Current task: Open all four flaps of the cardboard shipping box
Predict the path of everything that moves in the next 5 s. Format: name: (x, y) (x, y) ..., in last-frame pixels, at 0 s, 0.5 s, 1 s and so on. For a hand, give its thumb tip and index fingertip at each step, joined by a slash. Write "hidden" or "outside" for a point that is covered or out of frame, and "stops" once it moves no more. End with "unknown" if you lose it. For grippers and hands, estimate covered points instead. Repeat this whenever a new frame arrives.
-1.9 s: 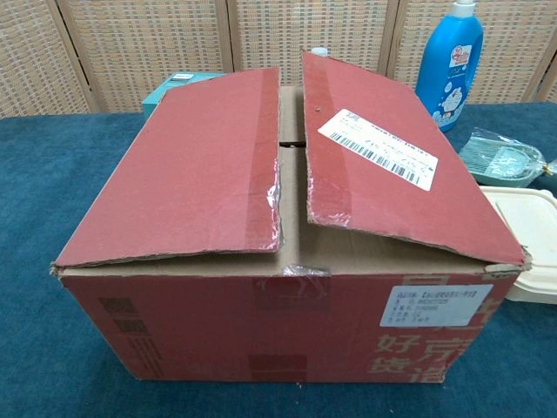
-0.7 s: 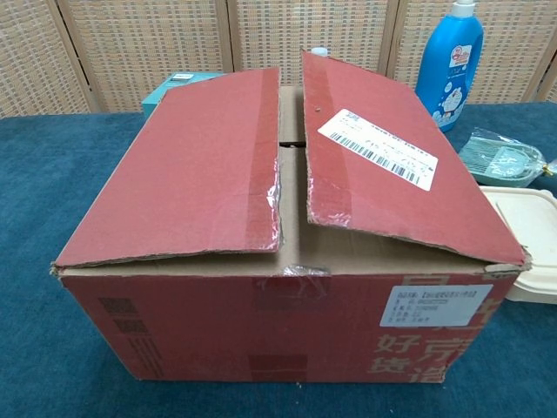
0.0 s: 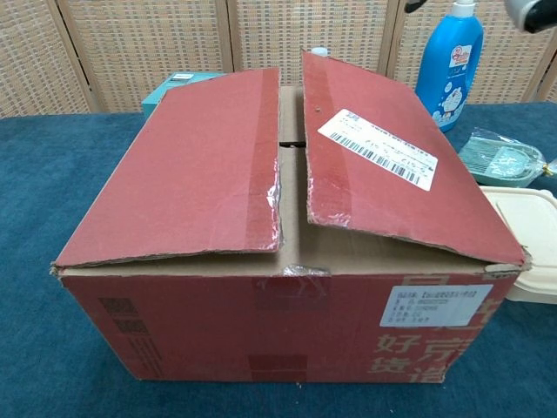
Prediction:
right robot hand: (500, 0)/(409, 3) (409, 0)/(321, 35) (352, 13)/(279, 66) (329, 47)/(272, 98) (335, 49)/(293, 107) (350, 24)/(312, 92) (380, 4)/(342, 57) (419, 0)/(375, 20) outside outside outside

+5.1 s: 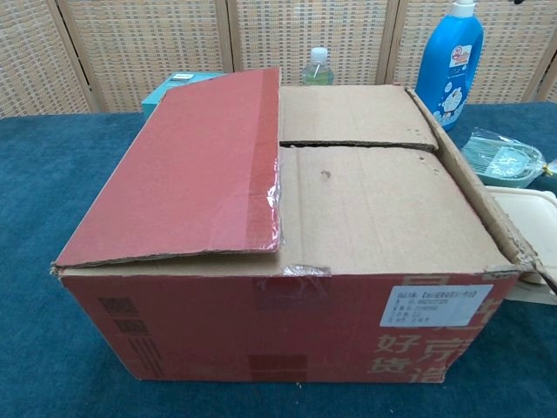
left robot hand: outside (50, 35)/(91, 0) (52, 4)/(161, 24) (168, 0)/(252, 66) (261, 46)/(320, 119) (269, 85)/(309, 153) (254, 84)/(284, 151) (213, 37)/(256, 102) (170, 0)/(223, 50) outside outside

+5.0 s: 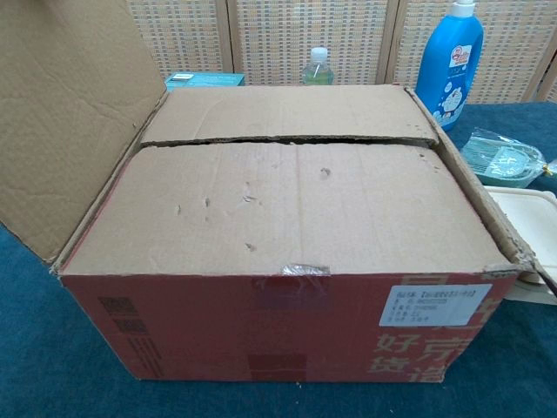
left robot hand: outside outside (55, 85)/(114, 21) (127, 109)/(175, 34) (175, 132)/(215, 57) (196, 146)/(231, 75) (201, 132)/(226, 59) (200, 104)/(220, 26) outside outside (180, 13)/(205, 0)

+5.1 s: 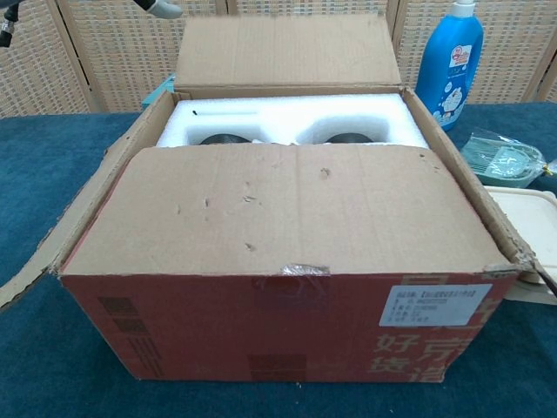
left robot hand: (180, 13)/(205, 0) (184, 19)/(209, 0) (171, 17)/(194, 24) (187, 72)/(202, 95) (203, 110)/(216, 131) (217, 132)/(227, 148) (225, 125)/(231, 141) (221, 84)/(237, 103) (205, 23)/(231, 54) (161, 0)/(213, 14) outside

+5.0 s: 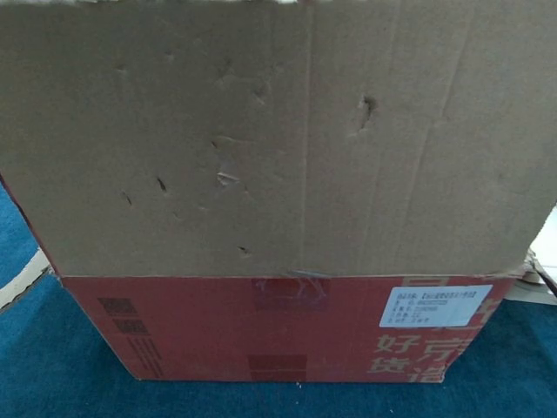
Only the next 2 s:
left robot hand: outside (101, 118)/(144, 52) (39, 16)/(116, 91) (19, 78)/(88, 53) outside

